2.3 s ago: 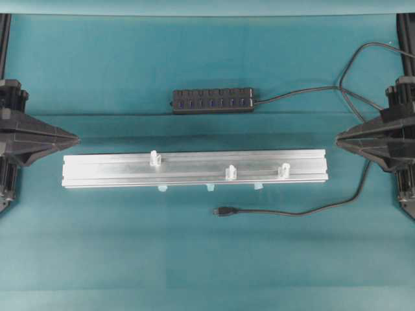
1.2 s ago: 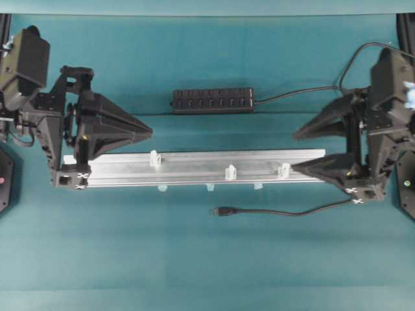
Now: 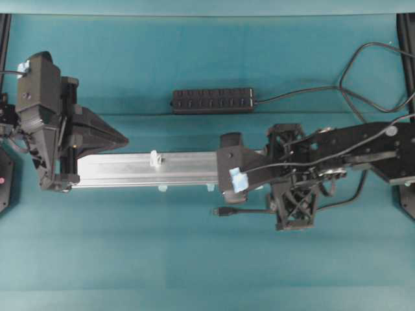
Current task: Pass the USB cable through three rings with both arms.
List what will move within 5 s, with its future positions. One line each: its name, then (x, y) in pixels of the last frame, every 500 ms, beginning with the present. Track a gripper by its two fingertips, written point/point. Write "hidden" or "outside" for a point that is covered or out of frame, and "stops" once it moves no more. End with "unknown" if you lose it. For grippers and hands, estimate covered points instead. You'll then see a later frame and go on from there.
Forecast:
robot's left gripper: (126, 141)/(126, 141) (116, 139)/(116, 148) (108, 141)/(109, 169) (116, 137)/(116, 167) (113, 136)/(112, 165) (112, 137)/(111, 166) (111, 138)/(111, 167) (110, 139)/(109, 168) stops
robot's right gripper: (270, 192)/(269, 184) (266, 220)/(262, 179) (265, 224)/(262, 185) (259, 224)/(256, 185) (255, 223)/(253, 191) (252, 224)/(254, 193) (247, 225)/(249, 197) (245, 225)/(247, 198) (244, 220)/(246, 202) (245, 216)/(245, 215) (249, 216)/(249, 215)

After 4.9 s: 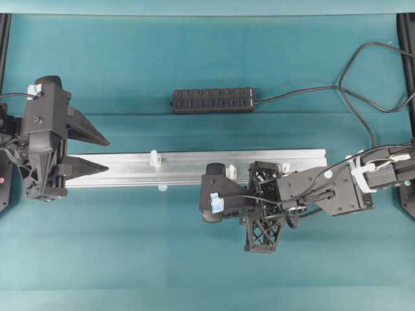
black USB cable plug: (225, 211) hidden hidden hidden hidden hidden (286, 173) (279, 171) (280, 168) (276, 165) (274, 165)
robot's left gripper: (108, 141)/(107, 169) (110, 140)/(110, 168) (110, 139)/(109, 168) (110, 139)/(109, 168) (119, 133)/(118, 162) (127, 131)/(127, 160) (165, 131)/(166, 160) (213, 134)/(214, 162) (242, 141)/(243, 167) (262, 146)/(264, 172) (268, 158)/(269, 182)
robot's right gripper: (246, 216)/(246, 216) (263, 206)/(263, 205) (313, 167)/(313, 166) (338, 165)/(338, 164) (324, 170)/(324, 169) (315, 171)/(315, 170) (303, 172)/(303, 171) (297, 173)/(297, 172) (300, 172)/(300, 171) (296, 170)/(296, 169) (293, 170)/(294, 170)

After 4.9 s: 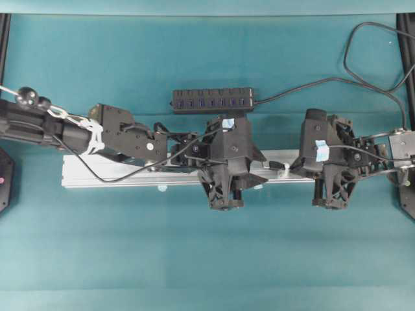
black USB cable plug: (274, 165) (273, 165) (272, 165) (272, 165) (272, 166) (273, 167) (269, 167) (263, 166) (259, 166) (257, 167) (255, 168)
robot's left gripper: (267, 157)/(269, 182) (272, 143)/(275, 169) (270, 143)/(276, 181) (278, 148)/(283, 183) (279, 152)/(283, 185) (280, 161)/(282, 175) (279, 165)/(280, 175) (273, 161)/(274, 171) (271, 165)/(271, 175) (268, 166)/(268, 176) (267, 166)/(267, 177)
robot's right gripper: (295, 170)/(295, 170) (292, 171)/(292, 170) (292, 171)/(292, 170) (292, 172)/(292, 171) (291, 172)/(291, 171) (291, 172)/(291, 172) (294, 177)/(294, 174) (298, 187)/(301, 151) (282, 184)/(284, 157) (266, 181)/(267, 162) (269, 173)/(269, 171)

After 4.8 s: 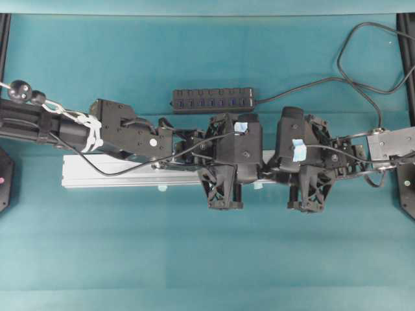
black USB cable plug: (255, 168) (255, 168) (255, 164) (250, 170) (238, 171) (228, 173) (225, 172) (219, 170) stops
robot's left gripper: (267, 166)/(267, 177) (266, 166)/(266, 177) (255, 151)/(255, 191) (205, 149)/(204, 186) (201, 142)/(201, 178) (188, 145)/(187, 181) (187, 145)/(189, 180) (197, 151)/(198, 185) (210, 150)/(212, 184) (217, 154)/(219, 186) (219, 155)/(222, 187)
robot's right gripper: (268, 174)/(268, 170) (268, 173)/(268, 172) (269, 169)/(269, 168) (268, 170)/(268, 169) (259, 172)/(259, 171) (245, 174)/(245, 173) (242, 176)/(242, 175) (235, 174)/(236, 172) stops

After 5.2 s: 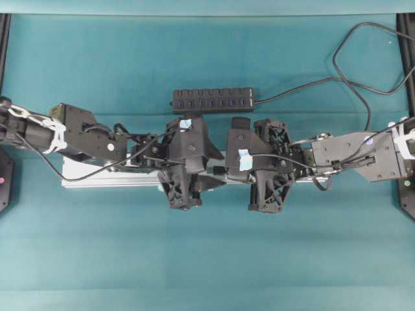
black USB cable plug: (218, 170) (217, 171) (206, 172) (203, 169) (198, 164) (199, 162) (200, 162) (201, 161) (194, 161) (178, 162) hidden
robot's left gripper: (224, 156)/(226, 185) (223, 168)/(223, 178) (211, 169)/(212, 178) (209, 166)/(210, 176) (204, 161)/(204, 172) (211, 160)/(210, 171) (210, 160)/(210, 171) (202, 157)/(201, 178) (195, 152)/(193, 184) (145, 141)/(143, 175) (124, 138)/(123, 172)
robot's right gripper: (235, 174)/(235, 173) (234, 175)/(234, 174) (241, 179)/(242, 169) (231, 184)/(236, 148) (210, 183)/(216, 146) (207, 177)/(210, 154) (208, 169)/(209, 165) (211, 167)/(211, 166) (210, 166)/(210, 165) (197, 160)/(197, 159) (186, 153)/(186, 152)

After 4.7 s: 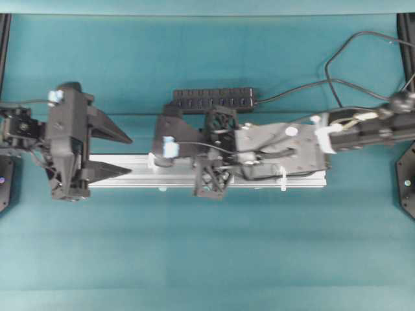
robot's left gripper: (130, 139)/(129, 172) (124, 137)/(123, 170) (121, 138)/(121, 171) (103, 138)/(102, 171) (101, 139)/(101, 171) (119, 146)/(121, 175) (129, 147)/(131, 175) (145, 145)/(148, 172) (147, 144)/(150, 171) (148, 154)/(148, 163) (141, 154)/(142, 163)
robot's right gripper: (193, 157)/(193, 156) (183, 159)/(184, 158) (178, 164)/(178, 163) (171, 160)/(171, 159) (161, 160)/(161, 159) (159, 163)/(160, 162) (158, 163)/(158, 162) (160, 165)/(160, 164) (156, 165)/(156, 164) (156, 165)/(156, 164) (158, 165)/(159, 162)

